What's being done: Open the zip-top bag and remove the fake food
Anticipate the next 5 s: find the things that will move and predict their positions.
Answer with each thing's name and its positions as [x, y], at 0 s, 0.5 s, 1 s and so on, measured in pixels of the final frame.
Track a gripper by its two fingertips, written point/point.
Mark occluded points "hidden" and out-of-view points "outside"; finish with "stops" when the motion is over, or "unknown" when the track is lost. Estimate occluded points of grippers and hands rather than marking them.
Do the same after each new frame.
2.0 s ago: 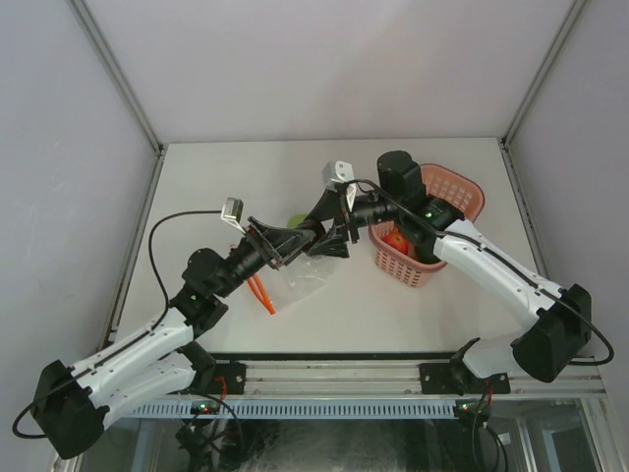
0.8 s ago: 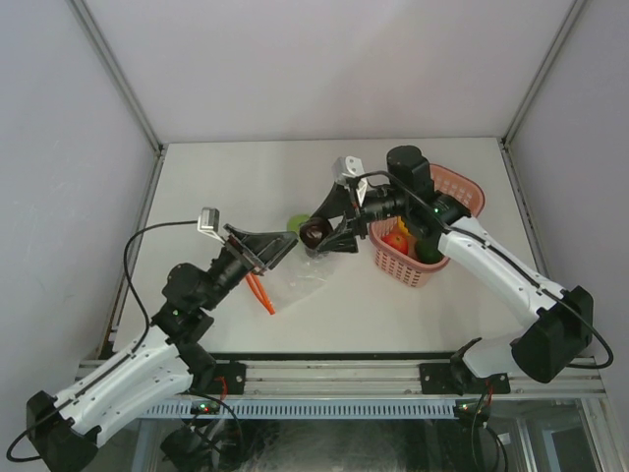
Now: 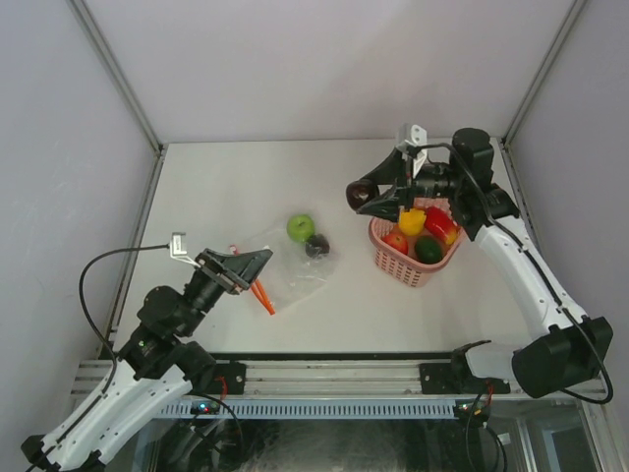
dark red plum: [362, 194] [407, 189] [427, 191] [436, 199] [443, 203] [444, 218] [443, 236] [443, 237] [443, 237] hidden hidden
robot's left gripper: [259, 253]/[270, 249] [246, 268]/[265, 264] [235, 277]/[255, 272] [232, 282]/[254, 275] [231, 284]/[253, 277] [231, 289]/[253, 281] [225, 301]/[251, 288] [229, 292]/[251, 280] [230, 290]/[250, 280] [237, 290]/[246, 285] [238, 291]/[248, 286]
robot's right gripper: [357, 206]/[360, 182] [398, 197]/[409, 179] [416, 197]/[434, 184] [428, 205]/[447, 192] [433, 205]/[458, 191] [435, 206]/[461, 192] [422, 197]/[445, 178] [395, 203]/[414, 173] [358, 215]/[360, 176] [318, 249]/[308, 210] [316, 250]/[307, 217]

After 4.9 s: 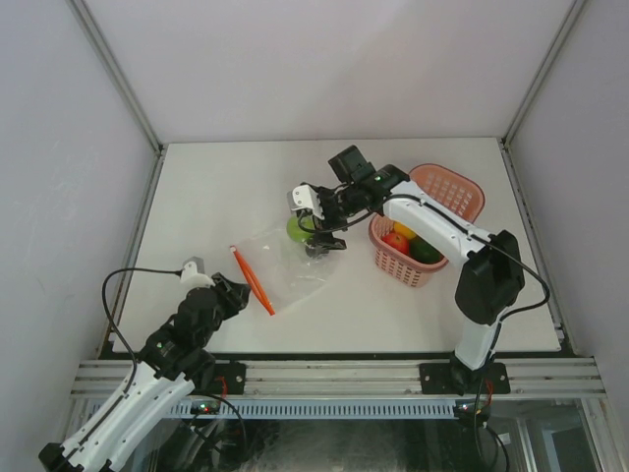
clear zip-top bag with orange zipper: [286, 264] [286, 264] [286, 264] [286, 264] [286, 264] [283, 265] [281, 271] [280, 275] [283, 279] stops
green apple: [301, 227] [301, 227] [301, 227] [301, 227] hidden [297, 229] [296, 237] [298, 241] [302, 245] [305, 249] [301, 252]
dark mangosteen with green stem: [316, 246] [316, 246] [316, 246] [316, 246] [316, 246] [311, 250] [305, 262] [303, 268] [305, 272] [307, 276] [297, 283]
robot's left gripper: [238, 291]/[248, 286] [239, 293]/[248, 288] [243, 294]/[247, 292] [243, 295]/[246, 294] [249, 288]/[251, 286] [260, 287]/[262, 285] [264, 286]/[267, 284] [258, 284]/[262, 282] [257, 283]/[260, 282] [265, 285]/[268, 284] [270, 289]/[273, 288]
robot's right gripper: [316, 250]/[307, 216] [320, 249]/[311, 217] [329, 243]/[319, 213] [325, 246]/[317, 229] [324, 247]/[316, 233] [322, 253]/[314, 241] [317, 260]/[314, 255] [320, 268]/[320, 267] [319, 269]/[318, 268] [320, 284]/[311, 269] [312, 281]/[308, 275]

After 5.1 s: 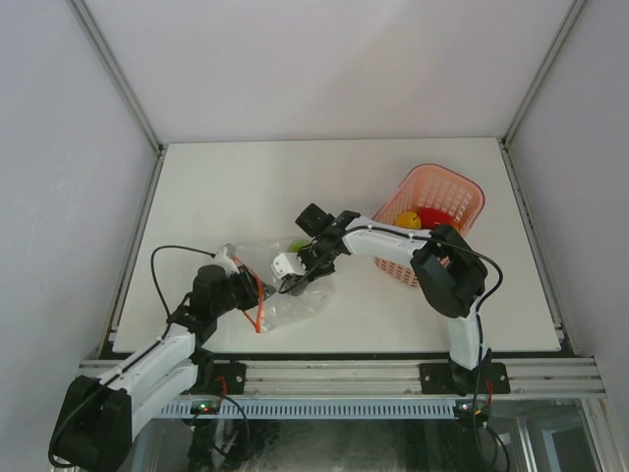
clear zip-top bag with orange zipper: [281, 283] [280, 284] [280, 287] [282, 290] [286, 290] [290, 287] [290, 288] [284, 290] [278, 293] stops
green apple: [301, 253] [301, 256] hidden hidden hidden [298, 262] [297, 260] [291, 260] [285, 264] stops
dark mangosteen with green stem: [295, 284] [293, 289] [292, 292] [293, 292] [294, 289] [296, 286] [293, 287] [288, 291] [279, 297] [275, 303] [276, 302]
robot's left gripper: [270, 290]/[274, 288] [270, 284]/[279, 281] [277, 288]/[284, 286] [280, 295]/[294, 292] [284, 296]/[300, 295] [288, 289]/[305, 287] [288, 288]/[303, 286] [279, 294]/[294, 291] [271, 297]/[286, 292] [268, 305]/[283, 299] [271, 304]/[289, 297]
robot's right gripper: [310, 280]/[308, 277] [306, 283]/[305, 283] [302, 286]/[302, 285] [302, 287]/[301, 286] [302, 289]/[302, 289] [306, 289]/[306, 288] [305, 282]/[305, 281] [304, 278]/[304, 277] [305, 275]/[305, 274] [300, 284]/[294, 267] [292, 301]/[285, 287]

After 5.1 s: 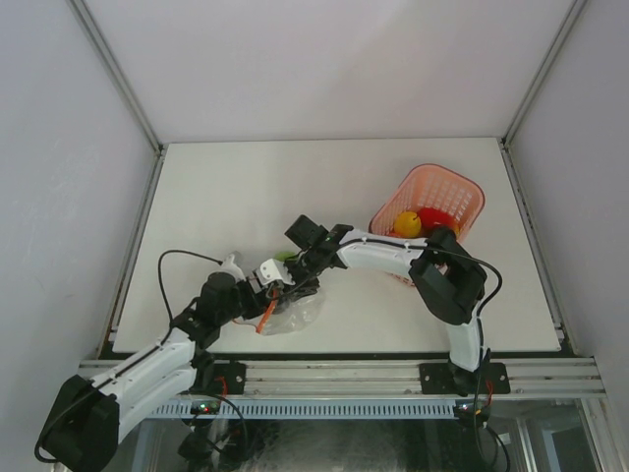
clear zip-top bag with orange zipper: [276, 293] [274, 293] [272, 293] [269, 291] [266, 288] [275, 283] [282, 283] [284, 283] [284, 283] [282, 280] [280, 278]
green apple: [286, 264] [281, 261] [277, 260] [270, 260] [263, 257] [270, 252] [279, 250] [281, 251] [280, 251] [273, 250] [266, 250]
dark mangosteen with green stem: [276, 302] [272, 301] [270, 300] [262, 299] [260, 291] [276, 295] [280, 299] [278, 304] [277, 303] [274, 302] [271, 300]
robot's left gripper: [269, 303]/[289, 295] [264, 305]/[281, 297] [261, 305]/[275, 298] [255, 306]/[269, 297] [252, 299]/[265, 289] [270, 302]/[281, 293] [278, 306]/[289, 297] [276, 310]/[291, 299] [276, 309]/[288, 300] [269, 307]/[280, 299] [268, 307]/[279, 297]
robot's right gripper: [291, 301]/[287, 292] [290, 295]/[290, 295] [295, 291]/[295, 290] [301, 285]/[301, 284] [308, 275]/[308, 275] [301, 282]/[292, 265] [294, 302]/[287, 290] [293, 302]/[291, 299] [291, 299]/[291, 298] [296, 292]/[296, 290] [299, 285]/[298, 283]

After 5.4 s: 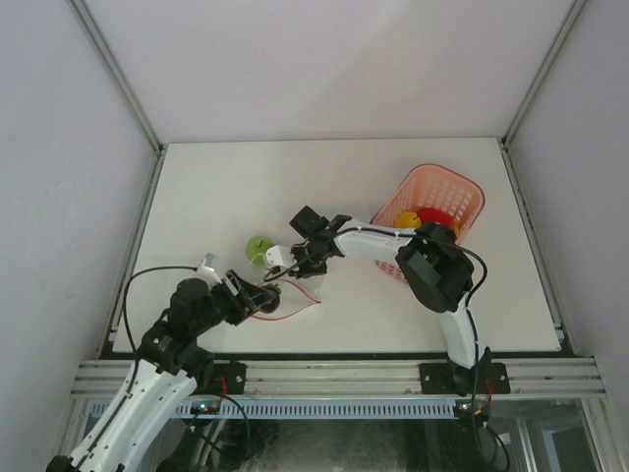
dark mangosteen with green stem: [268, 298] [269, 288] [282, 272] [297, 264] [299, 263] [300, 261] [331, 230] [365, 201] [407, 192] [424, 189] [430, 191]
robot's left gripper: [262, 304]/[273, 294] [259, 297]/[270, 290] [283, 267]/[288, 266] [298, 263]/[301, 263] [299, 262]/[301, 262] [298, 258]/[299, 259] [288, 259]/[290, 261] [248, 208]/[261, 205] [216, 157]/[225, 140] [226, 155]/[236, 138] [247, 227]/[268, 232]
robot's right gripper: [305, 276]/[305, 275] [300, 265]/[295, 246] [317, 269]/[300, 230] [306, 284]/[288, 246] [298, 277]/[287, 252] [300, 271]/[290, 247] [314, 250]/[307, 226] [364, 211]/[364, 185] [401, 201]/[410, 179] [415, 196]/[426, 176] [420, 195]/[434, 177]

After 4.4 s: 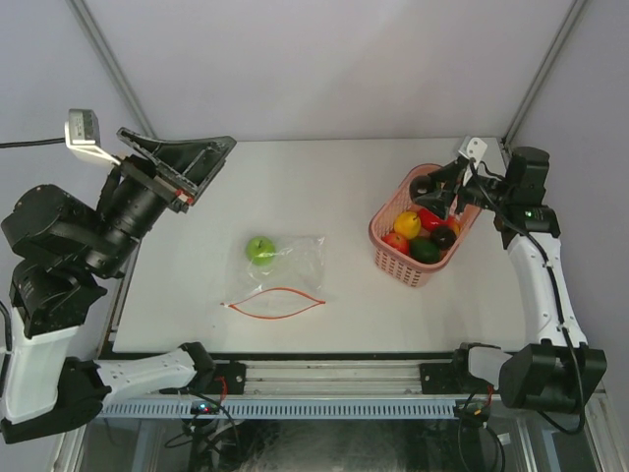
clear zip-top bag with orange zipper: [277, 275] [277, 275] [277, 275] [277, 275] [277, 275] [277, 275] [277, 275] [277, 275] [277, 272] [282, 264] [299, 262]
green apple: [260, 250] [260, 250] [260, 250] [260, 250] [260, 250] [260, 250] [260, 250] [260, 250] [261, 246] [274, 237] [306, 234]
dark mangosteen with green stem: [424, 189] [429, 190] [434, 198] [434, 207] [429, 217] [427, 218] [427, 218] [427, 218] [427, 218] hidden hidden
robot's left gripper: [225, 155]/[234, 138] [244, 213]/[264, 216] [271, 266]/[287, 269] [281, 282]/[287, 282] [282, 291]/[287, 290] [286, 293]/[286, 293] [275, 290]/[281, 286] [267, 297]/[277, 280] [260, 286]/[266, 265] [257, 257]/[257, 257] [286, 263]/[286, 263]
robot's right gripper: [415, 197]/[426, 176] [419, 195]/[432, 177] [422, 200]/[437, 185] [427, 204]/[443, 190] [424, 207]/[449, 184] [406, 199]/[431, 171] [370, 226]/[381, 191] [364, 230]/[374, 195] [362, 231]/[372, 197] [353, 246]/[356, 208] [324, 254]/[311, 218]

